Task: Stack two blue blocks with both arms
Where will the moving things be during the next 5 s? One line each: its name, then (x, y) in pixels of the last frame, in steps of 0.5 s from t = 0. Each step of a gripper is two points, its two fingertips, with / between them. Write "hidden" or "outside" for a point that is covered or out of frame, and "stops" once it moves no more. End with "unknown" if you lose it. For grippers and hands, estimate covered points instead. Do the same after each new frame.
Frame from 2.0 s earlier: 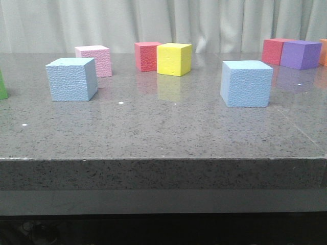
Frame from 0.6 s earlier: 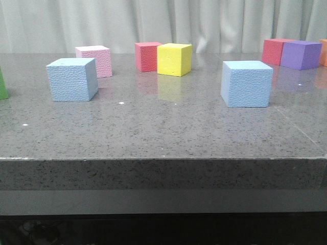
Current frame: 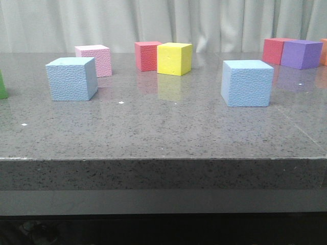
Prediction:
light blue foam block: (246, 83) (246, 83) (246, 83) (246, 83) (246, 83) (207, 76) (175, 76) (175, 82) stops
robot's right gripper: outside outside outside/(322, 7) (229, 40)/(269, 46) (222, 75)/(254, 79) (188, 53)/(217, 58) (155, 67)/(185, 70) (150, 45)/(190, 50) outside outside outside

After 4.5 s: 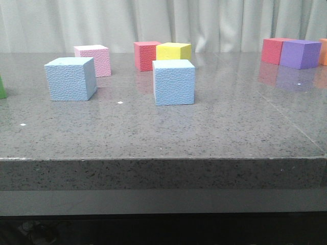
light blue foam block: (72, 79) (72, 79) (72, 79) (72, 79) (100, 55) (128, 31) (150, 19) (164, 27) (169, 35) (172, 43) (173, 45)
robot's left gripper: outside outside (14, 3)/(56, 3) (51, 53)/(90, 54) (58, 74)/(86, 74) (91, 40)/(119, 40) (146, 19)/(178, 18) (149, 25)/(181, 23) (153, 37)/(188, 36) (152, 16)/(195, 14) outside

